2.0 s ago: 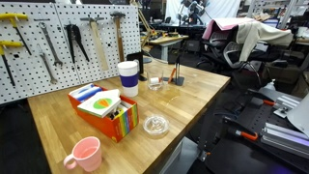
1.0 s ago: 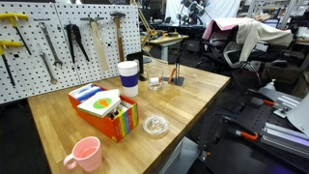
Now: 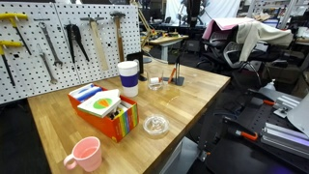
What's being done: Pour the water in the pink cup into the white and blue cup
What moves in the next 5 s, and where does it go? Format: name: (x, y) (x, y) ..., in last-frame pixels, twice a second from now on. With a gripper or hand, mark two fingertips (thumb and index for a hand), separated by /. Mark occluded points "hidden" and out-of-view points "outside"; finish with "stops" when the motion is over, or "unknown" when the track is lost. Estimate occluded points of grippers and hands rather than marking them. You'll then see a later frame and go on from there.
gripper: (189, 23)/(193, 27) (178, 29)/(181, 34) (163, 38)/(167, 43) (163, 38)/(166, 43) (149, 45)/(155, 52) (142, 49)/(150, 57) (134, 55)/(143, 64) (91, 76)/(101, 92) (66, 85)/(72, 102) (66, 94)/(73, 112) (52, 133)/(61, 160)

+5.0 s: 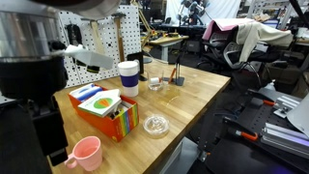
pink cup: (86, 154) (86, 154) (86, 154) (86, 154) (86, 154) (88, 151) (88, 148) (77, 133) (58, 81) (62, 64) (62, 66)
gripper: (52, 133)/(61, 160) (50, 141)/(55, 167) (53, 151)/outside (65, 153)/outside (71, 158)/(79, 172) (74, 162)/(78, 170) (74, 163)/(76, 166) (57, 148)/(59, 151) (30, 89)/(31, 92) (40, 66)/(41, 69) (40, 70)/(41, 72)

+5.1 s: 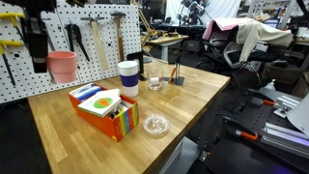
pink cup: (62, 66) (81, 56) (88, 53) (87, 52) (85, 50) (84, 48) (90, 47) (100, 49) (104, 49) (110, 51) (110, 51)
gripper: (40, 70)/(41, 72) (67, 57)/(68, 58) (72, 56)/(74, 57) (73, 56)/(74, 57) (74, 55)/(75, 56) (69, 47)/(70, 48) (77, 47)/(78, 47) (87, 46)/(88, 47) (91, 47)/(92, 48) (97, 48)/(98, 49) (97, 48)/(98, 49)

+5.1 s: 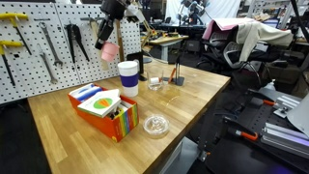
pink cup: (110, 51) (107, 51) (104, 44) (104, 44) (103, 42) (102, 40) (104, 40) (107, 42) (109, 41) stops
gripper: (97, 48)/(98, 49) (94, 47)/(94, 48) (93, 38)/(93, 38) (95, 38)/(95, 37) (95, 37)/(94, 37) (93, 35)/(92, 34) (98, 32)/(97, 31) (101, 35)/(100, 33) (102, 34)/(101, 33) stops

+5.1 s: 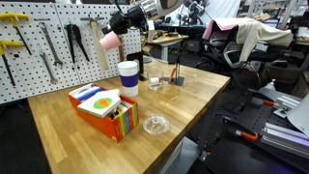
pink cup: (110, 41) (110, 39) (111, 38) (110, 36) (110, 34) (110, 34) (110, 33) (111, 32) (111, 31) stops
gripper: (104, 34)/(103, 33) (104, 32)/(103, 30) (105, 31)/(104, 29) (105, 30)/(104, 28) (104, 27)/(103, 25) (105, 27)/(104, 24) (105, 26)/(104, 24) (105, 25)/(104, 23) (105, 24)/(105, 22) (106, 23)/(105, 21) (106, 21)/(105, 19)

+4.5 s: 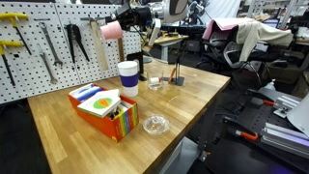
pink cup: (112, 30) (112, 29) (112, 28) (114, 31) (116, 38) (128, 50) (140, 65) (147, 81) (155, 94) (160, 99) (160, 99)
orange box with rainbow stripes: (105, 113) (105, 113) (105, 113) (105, 113) (105, 113) (105, 113) (105, 113) (105, 113) (105, 113) (106, 110) (105, 105)
white book with carrot picture: (99, 104) (99, 104) (99, 104) (99, 104) (99, 104) (99, 104) (99, 104) (99, 104) (99, 105) (98, 103) (96, 98)
white pegboard with tools: (67, 49) (67, 49) (67, 49) (67, 49) (67, 49) (67, 49) (67, 50) (66, 51) (63, 56) (59, 64) (58, 62)
human hand on the left: outside outside outside outside outside outside outside outside outside (36, 111)/(22, 76) (21, 94)/(22, 73)
gripper: (106, 23)/(105, 20) (106, 21)/(105, 19) (107, 20)/(107, 17) (109, 22)/(109, 20) (108, 28)/(108, 26) (117, 45)/(117, 44) (138, 71)/(138, 71) (146, 90)/(146, 91) (144, 85)/(142, 87) stops

